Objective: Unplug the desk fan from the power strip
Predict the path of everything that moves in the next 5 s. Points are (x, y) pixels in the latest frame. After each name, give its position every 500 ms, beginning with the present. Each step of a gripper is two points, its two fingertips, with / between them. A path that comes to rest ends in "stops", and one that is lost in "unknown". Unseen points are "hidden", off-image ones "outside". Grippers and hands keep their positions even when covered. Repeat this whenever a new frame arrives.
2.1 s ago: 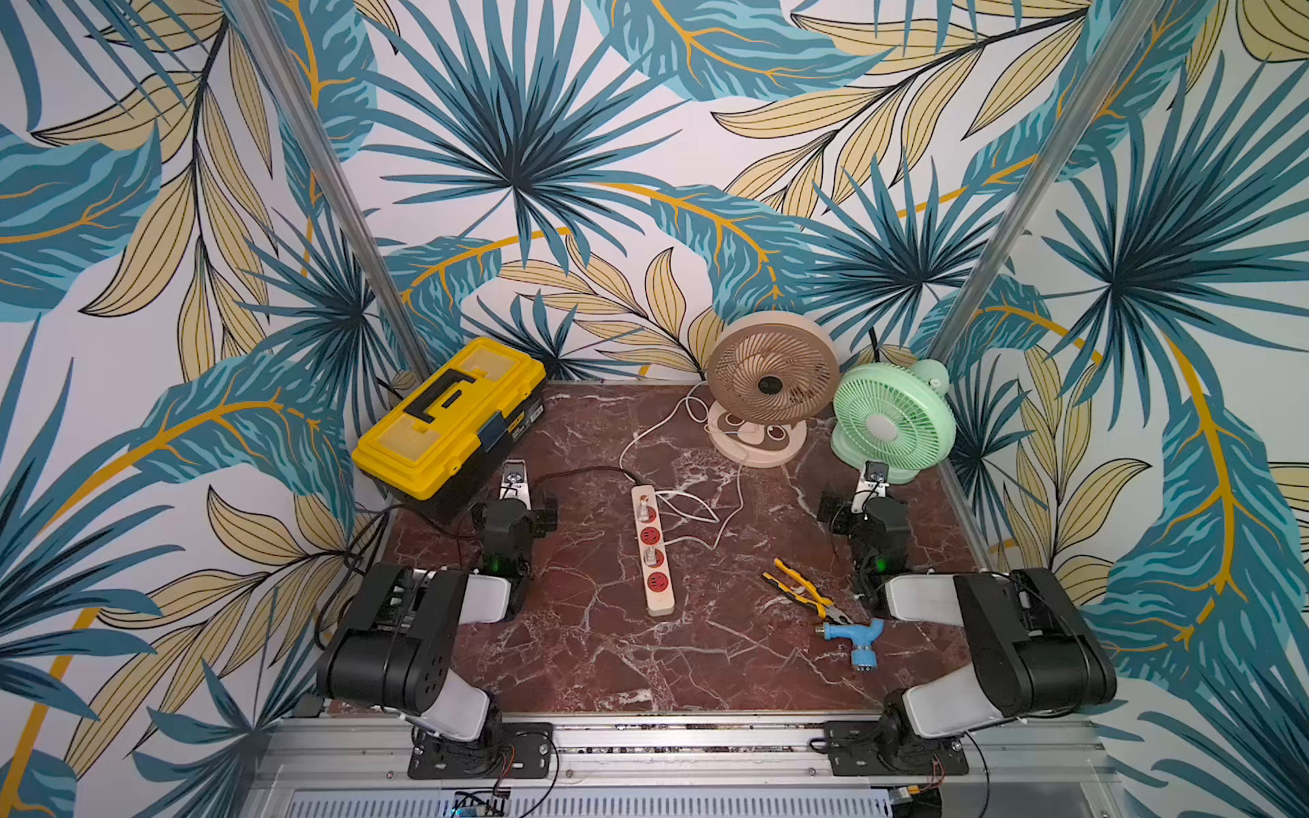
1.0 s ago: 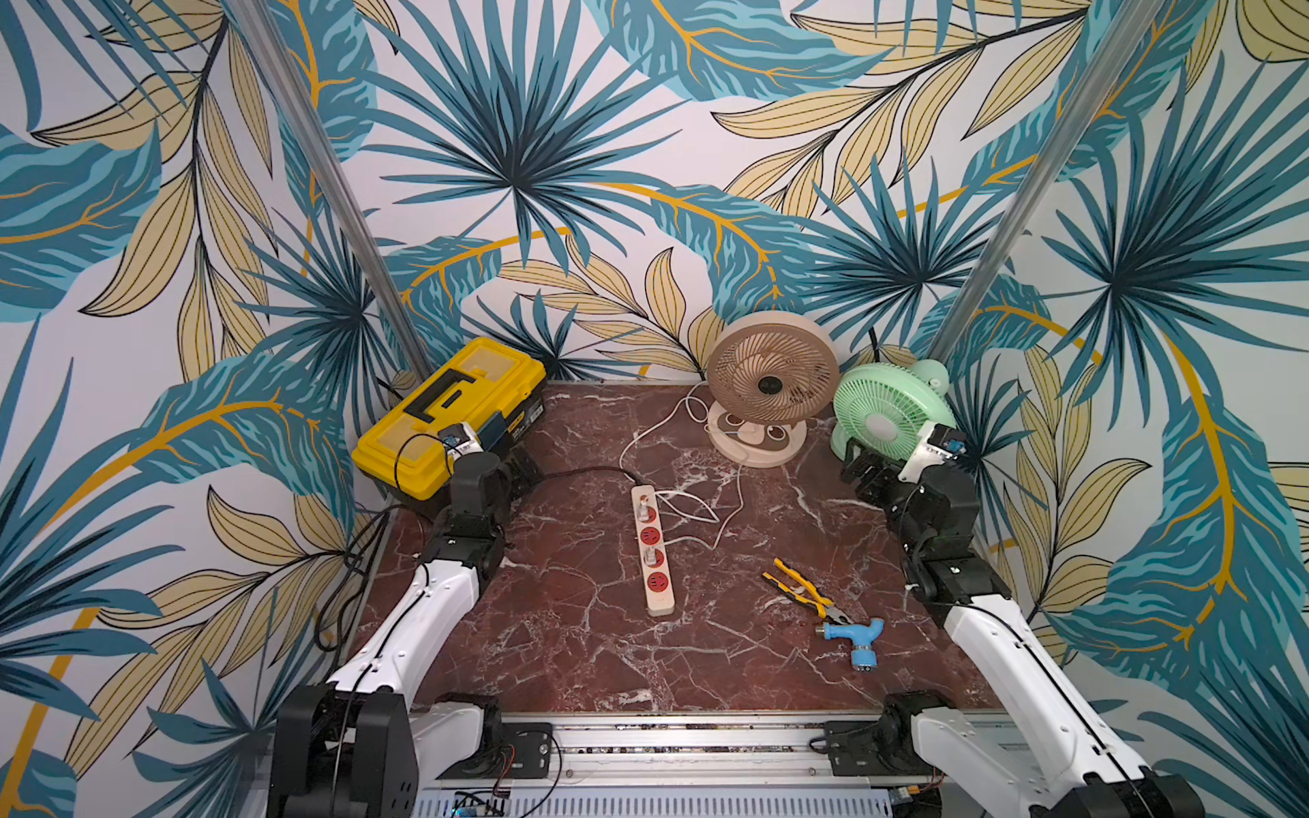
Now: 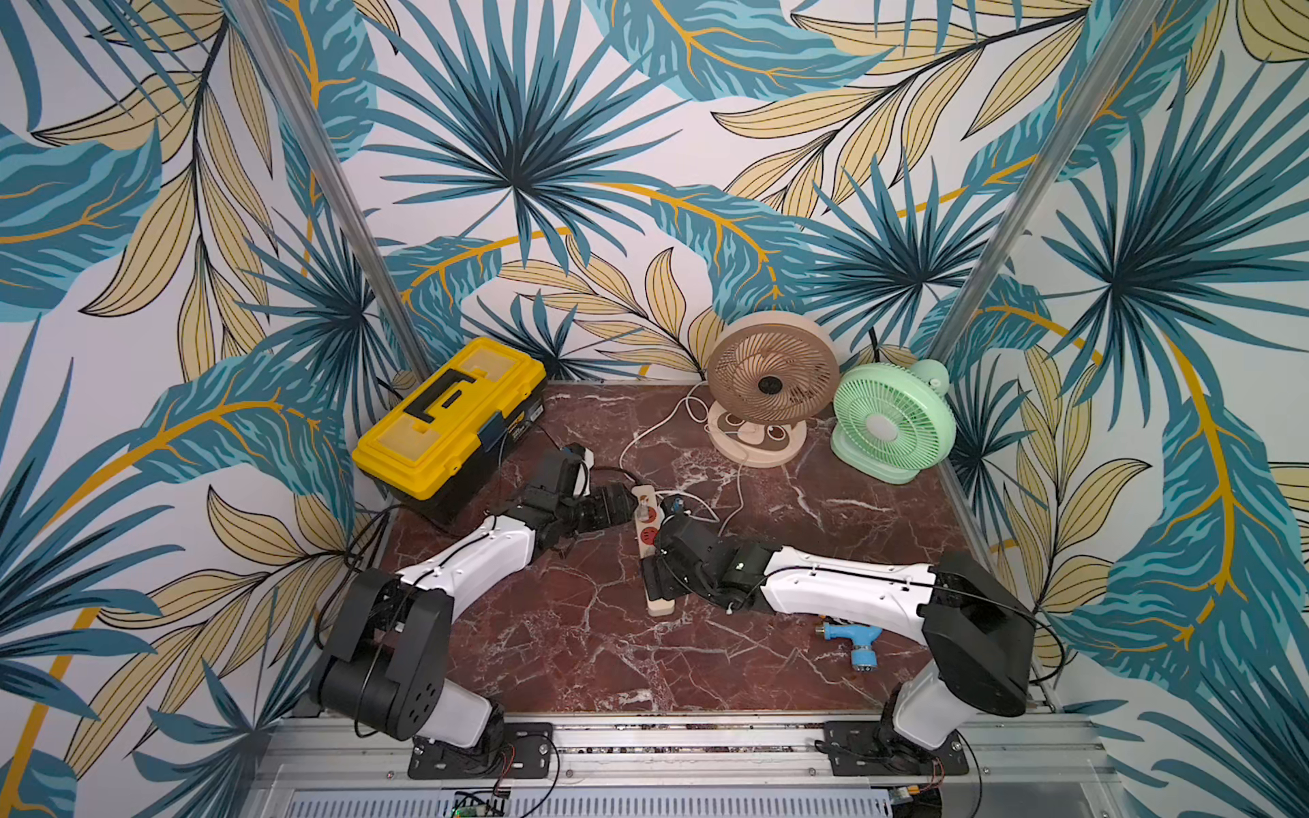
left gripper: (624, 487)/(636, 509) (630, 481)/(650, 501) (609, 507)/(673, 494) (616, 513)/(672, 501) (621, 512)/(669, 502) stops
right gripper: (646, 593)/(646, 556) (661, 601)/(668, 561) (672, 601)/(673, 562) (667, 598)/(670, 559) (657, 592)/(664, 554) (648, 586)/(658, 549) (643, 580)/(656, 546) stops

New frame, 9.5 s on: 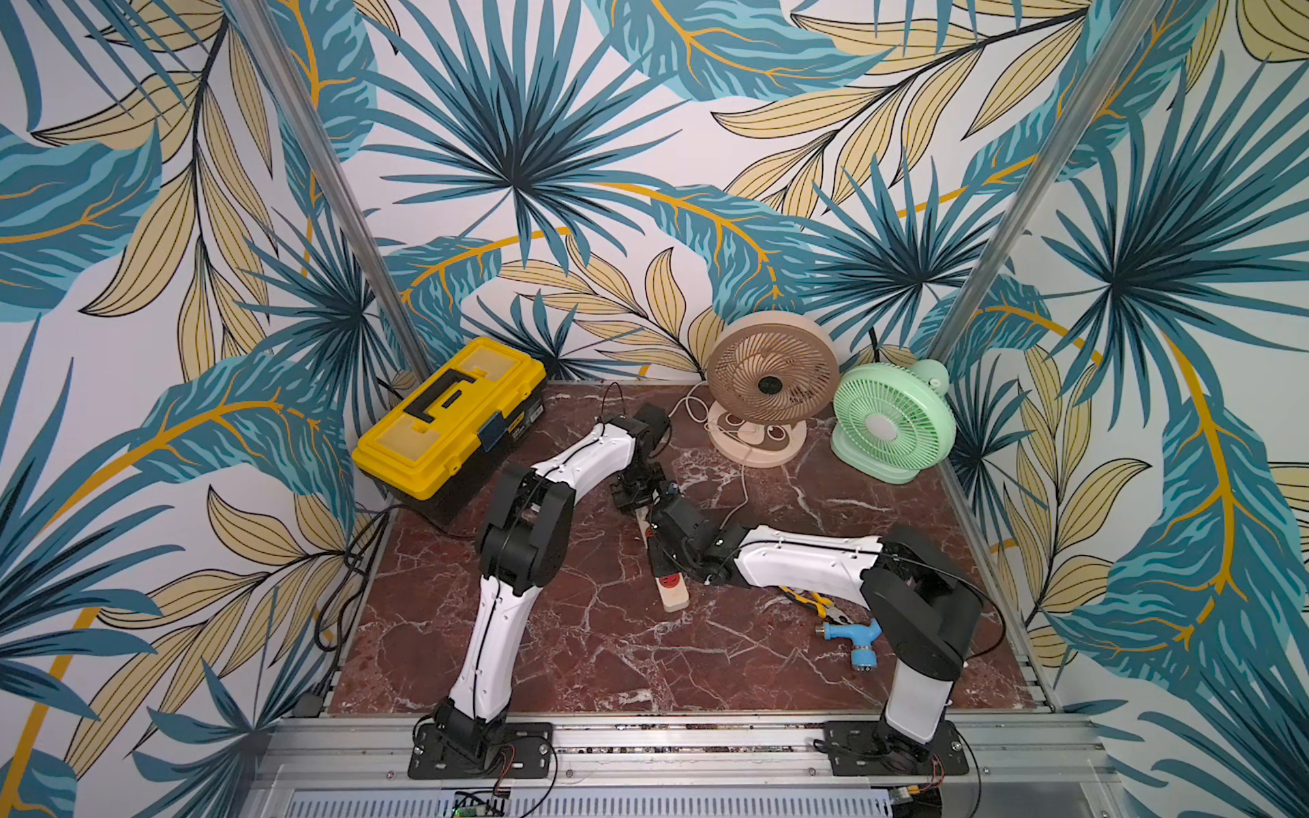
right gripper: (654, 566)/(663, 546) (652, 569)/(665, 549) (650, 570)/(667, 552) (653, 567)/(666, 548) (657, 564)/(665, 547) (657, 563)/(665, 548) (655, 565)/(663, 551) (662, 560)/(670, 546) (731, 530)/(737, 515) (738, 488)/(747, 476) (729, 484)/(737, 468)

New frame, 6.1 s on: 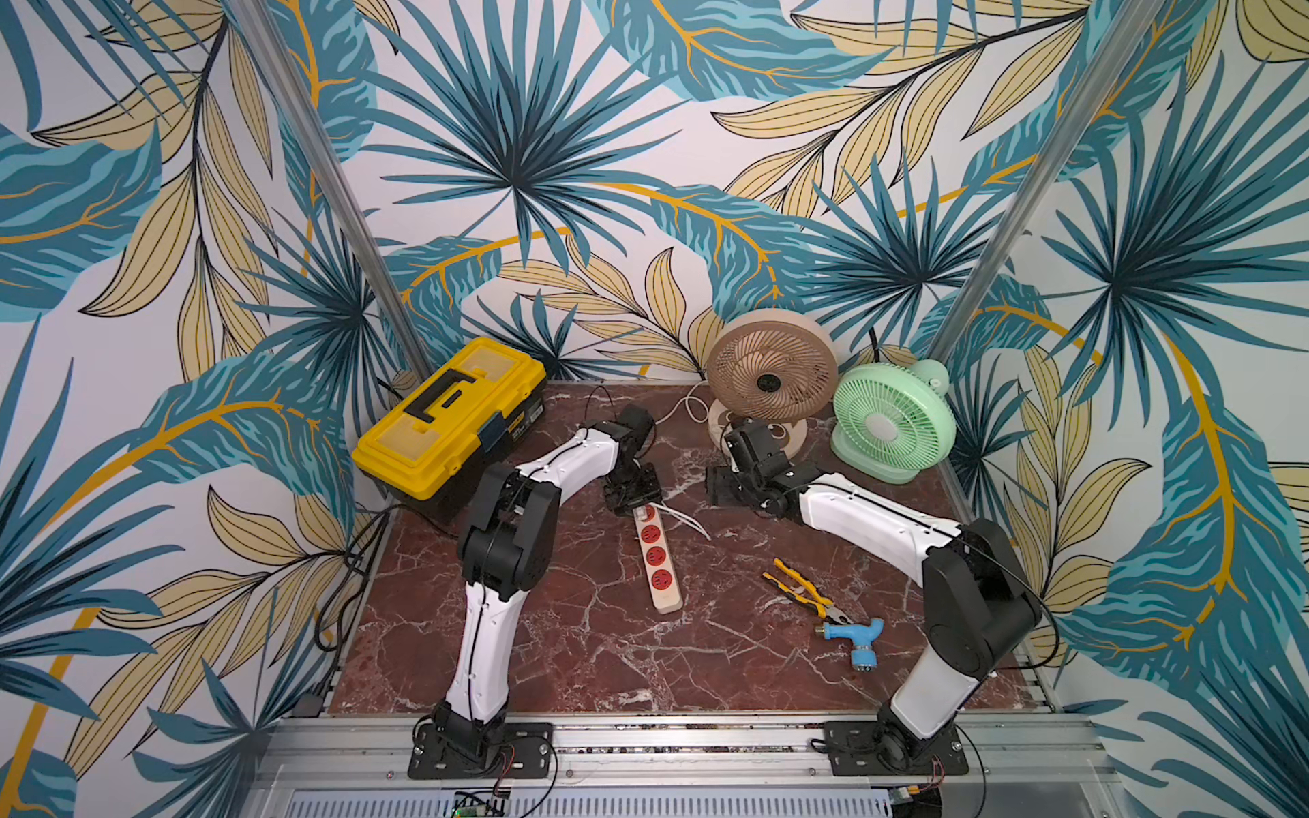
right gripper: (710, 499)/(712, 468) (697, 508)/(698, 476) (685, 518)/(685, 484) (672, 527)/(672, 492) (661, 535)/(660, 500) (653, 539)/(658, 505) (644, 544)/(657, 509) (646, 541)/(658, 508) stops

